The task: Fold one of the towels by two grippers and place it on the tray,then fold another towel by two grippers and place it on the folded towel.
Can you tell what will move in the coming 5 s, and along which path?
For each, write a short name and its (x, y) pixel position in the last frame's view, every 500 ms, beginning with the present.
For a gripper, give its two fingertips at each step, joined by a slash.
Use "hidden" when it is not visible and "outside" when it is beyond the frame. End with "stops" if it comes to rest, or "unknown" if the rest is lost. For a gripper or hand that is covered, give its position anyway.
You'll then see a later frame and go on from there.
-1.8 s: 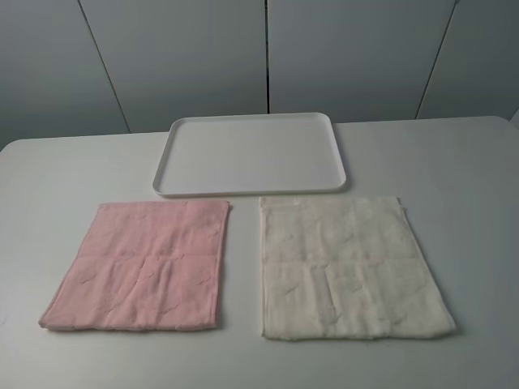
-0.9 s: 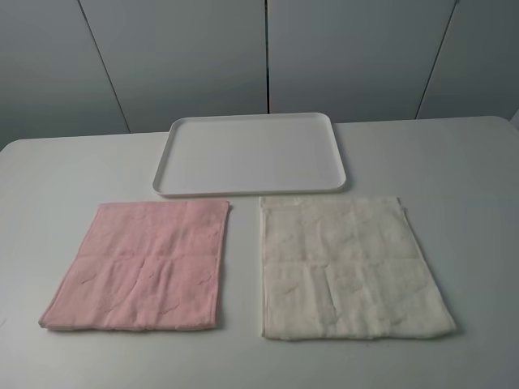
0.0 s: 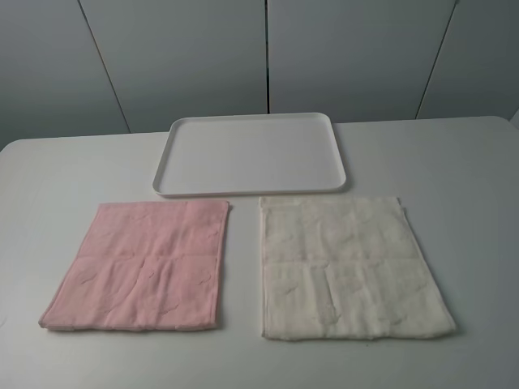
left gripper: outside outside outside outside outside (47, 307)/(58, 251) (49, 316)/(59, 260) (51, 330)/(60, 272) (51, 345)/(60, 286) (37, 359)/(52, 300) (36, 361)/(54, 302)
right gripper: outside outside outside outside outside (309, 276)/(303, 207) (289, 294)/(284, 225) (258, 322)/(255, 253) (229, 347)/(228, 280) (226, 348)/(226, 281) (223, 356)/(223, 289)

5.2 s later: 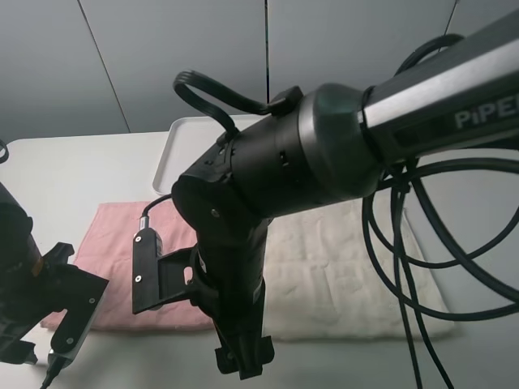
right gripper: (221, 362)/(221, 294) (202, 378)/(204, 309) (193, 373)/(196, 308) (192, 370)/(196, 306) (193, 366)/(198, 303) (192, 364)/(197, 302) (195, 360)/(199, 299) (198, 354)/(200, 297) (198, 348)/(201, 297) (196, 348)/(201, 299) (196, 338)/(199, 311)

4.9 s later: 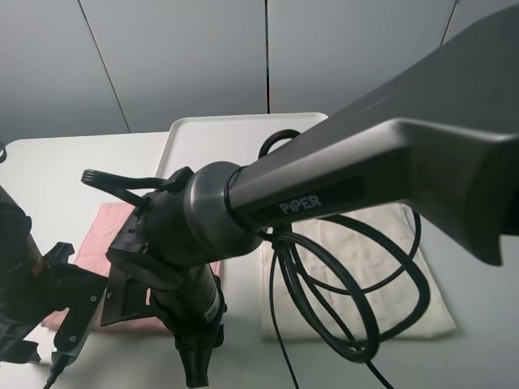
pink towel: (146, 266) (147, 266) (148, 266) (152, 264) (153, 257) (155, 248) (157, 233) (158, 227) (151, 217) (149, 215) (150, 221)
left gripper: (40, 361)/(56, 303) (45, 354)/(57, 308) (64, 324)/(67, 311) (83, 314)/(85, 309) (82, 297)/(84, 292) (80, 276)/(81, 271) (92, 252)/(91, 247) (99, 224)/(99, 218) (85, 208)/(85, 202) (84, 209)/(86, 203) (70, 219)/(89, 207)
right gripper: (195, 341)/(200, 309) (197, 326)/(198, 317) (197, 323)/(198, 318) (202, 310)/(202, 305) (204, 299)/(205, 294) (207, 285)/(208, 280) (214, 257)/(217, 253) (203, 234)/(207, 230) (200, 206)/(204, 203) (202, 201)/(210, 197) (189, 212)/(226, 196)

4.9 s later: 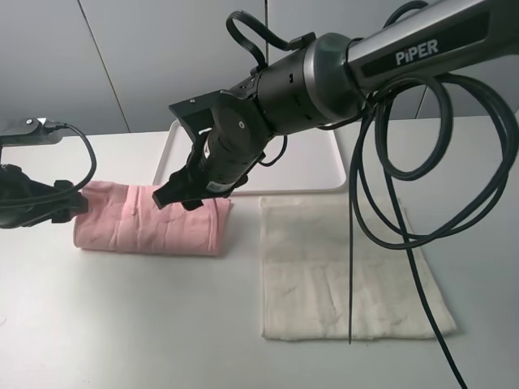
pink towel: (149, 220) (152, 224) (152, 224) (152, 224) (152, 224) (152, 224) (152, 224) (154, 224) (155, 225) (159, 233) (164, 241)
left gripper: (70, 220)/(88, 208) (68, 210)/(97, 203) (35, 213)/(84, 203) (40, 220)/(87, 214) (44, 227)/(91, 224) (49, 233)/(95, 231) (49, 233)/(96, 231) (50, 234)/(96, 233) (51, 234)/(97, 235) (51, 249)/(98, 248) (50, 263)/(99, 261)
right gripper: (189, 209)/(222, 195) (190, 225)/(245, 202) (208, 229)/(264, 206) (208, 231)/(264, 206) (208, 233)/(263, 206) (213, 237)/(266, 208) (221, 236)/(274, 207) (224, 236)/(276, 207) (225, 237)/(277, 207) (212, 232)/(267, 207) (199, 227)/(257, 207)

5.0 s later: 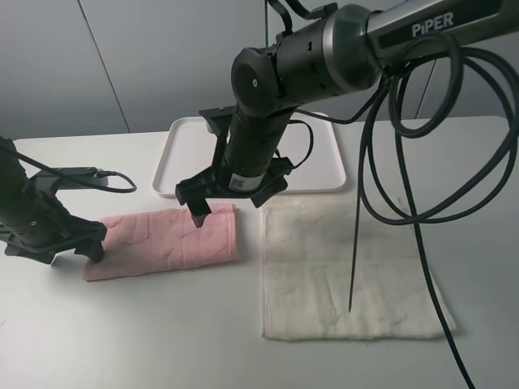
pink towel: (164, 241) (163, 245) (161, 247) (157, 248) (153, 249) (149, 250) (145, 252) (141, 253) (137, 254) (133, 255) (129, 256)
left gripper: (50, 263)/(99, 261) (49, 265)/(97, 263) (48, 266)/(96, 264) (48, 264)/(96, 262) (47, 262)/(95, 260) (47, 260)/(95, 258) (47, 258)/(94, 256) (47, 256)/(94, 254) (46, 254)/(93, 252) stops
right gripper: (199, 227)/(257, 207) (203, 235)/(256, 214) (201, 239)/(249, 220) (190, 240)/(234, 222) (180, 240)/(219, 224) (169, 240)/(204, 226) (158, 240)/(189, 228) (148, 241)/(174, 230) (137, 241)/(158, 233) (127, 241)/(143, 235) (116, 242)/(128, 237)

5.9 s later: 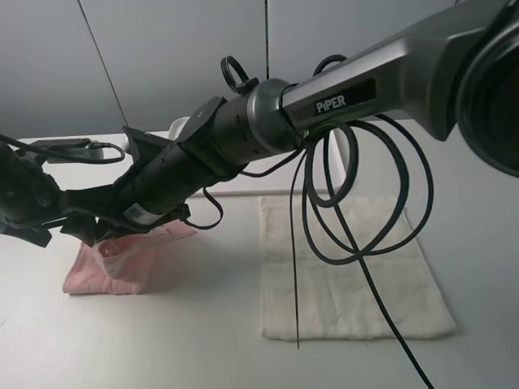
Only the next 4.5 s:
pink towel: (122, 259) (121, 259) (122, 260) (123, 261) (134, 264) (138, 265) stops
left gripper: (45, 246)/(92, 245) (51, 235)/(96, 230) (40, 213)/(81, 198) (29, 193)/(67, 167) (29, 192)/(67, 168) (19, 198)/(62, 180) (2, 207)/(52, 201) (8, 223)/(59, 219) (14, 238)/(66, 238) (18, 246)/(70, 248)
right gripper: (97, 242)/(101, 241) (97, 239)/(101, 237) (86, 231)/(103, 232) (76, 222)/(105, 225) (82, 206)/(130, 200) (120, 209)/(169, 193) (178, 225)/(217, 199) (186, 227)/(226, 197) (194, 228)/(236, 196) (198, 229)/(242, 194)

